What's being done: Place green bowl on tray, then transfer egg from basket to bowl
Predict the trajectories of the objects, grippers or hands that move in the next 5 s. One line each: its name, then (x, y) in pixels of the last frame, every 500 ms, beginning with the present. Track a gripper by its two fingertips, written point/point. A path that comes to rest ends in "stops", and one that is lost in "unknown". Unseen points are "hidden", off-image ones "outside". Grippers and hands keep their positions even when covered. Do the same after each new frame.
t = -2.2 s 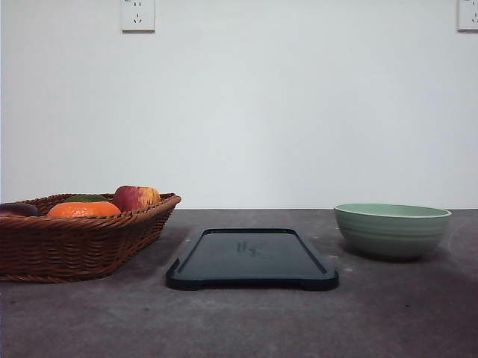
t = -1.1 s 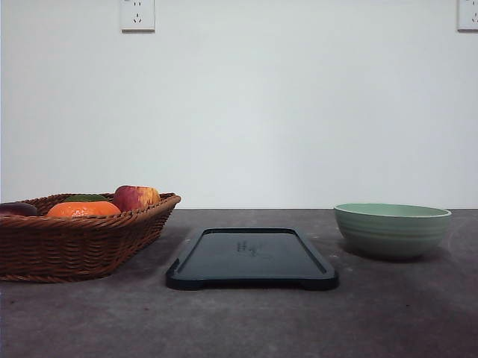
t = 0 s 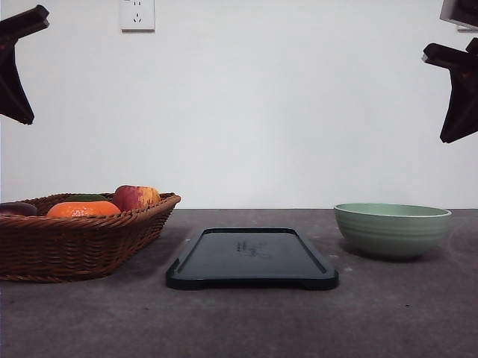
green bowl: (393, 230) (393, 230) (393, 230) (395, 229) (397, 227) (360, 166) (270, 163) (249, 212) (248, 225) (247, 228) (247, 229)
robot's left gripper: (32, 118)/(33, 118) (19, 124)/(47, 114) (19, 124)/(46, 114) (19, 124)/(46, 114) (19, 124)/(46, 114) (19, 124)/(46, 114) (17, 126)/(45, 116) (17, 126)/(45, 116) (16, 127)/(44, 117) (11, 133)/(40, 123) (11, 133)/(40, 123)
robot's right gripper: (444, 144)/(445, 144) (433, 142)/(465, 150) (443, 139)/(477, 146) (436, 197)/(468, 204) (439, 225)/(439, 225) (413, 157)/(413, 157) (297, 146)/(297, 146) (284, 205)/(284, 205) (277, 210)/(285, 212) (285, 158)/(298, 160) (310, 120)/(323, 124)

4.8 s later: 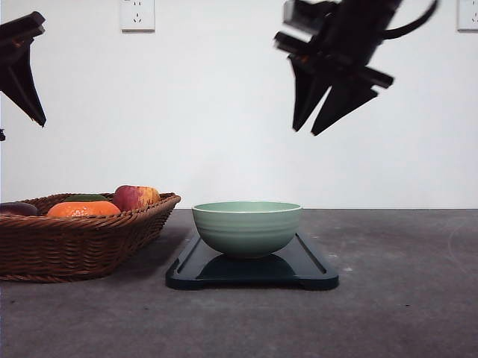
brown egg: hidden hidden hidden hidden hidden hidden hidden (155, 127) (188, 153) (245, 195) (245, 217)
robot's left gripper: (11, 133)/(40, 123) (11, 134)/(40, 124) (39, 135)/(74, 124) (68, 179)/(101, 174) (60, 236)/(93, 234) (67, 235)/(89, 234) (68, 234)/(85, 234) (104, 151)/(119, 148) (221, 143)/(236, 139) (251, 197)/(266, 195) (253, 222)/(267, 221)
robot's right gripper: (291, 132)/(303, 136) (359, 130)/(373, 135) (388, 106)/(403, 111) stops

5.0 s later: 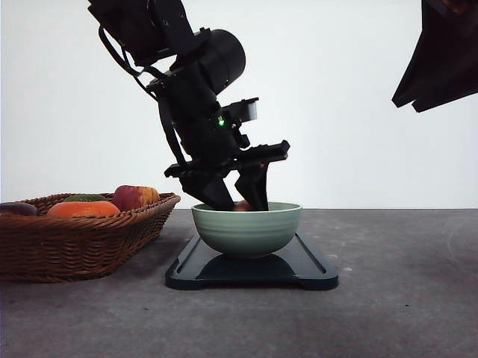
robot's left gripper: (253, 222)/(267, 221) (253, 232)/(269, 231) (250, 236)/(274, 235) (246, 175)/(269, 171) (178, 123)/(201, 116) (55, 121)/(82, 114) outside/(2, 123) outside outside outside outside
robot's right gripper: (389, 107)/(403, 111) (389, 107)/(403, 111) (389, 107)/(403, 111) (390, 108)/(404, 113) (391, 111)/(406, 115) (391, 110)/(405, 115) (398, 115)/(400, 115) (388, 106)/(389, 106) stops

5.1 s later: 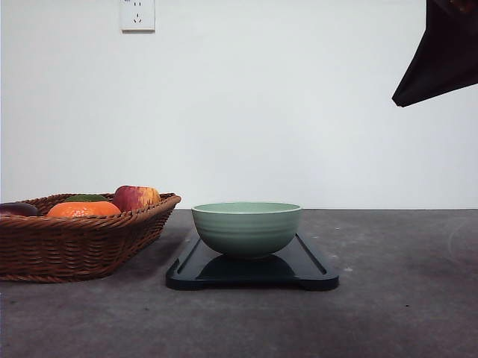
robot's right gripper: (387, 105)/(388, 106) (387, 105)/(388, 105) (469, 103)/(470, 103) outside outside outside stops

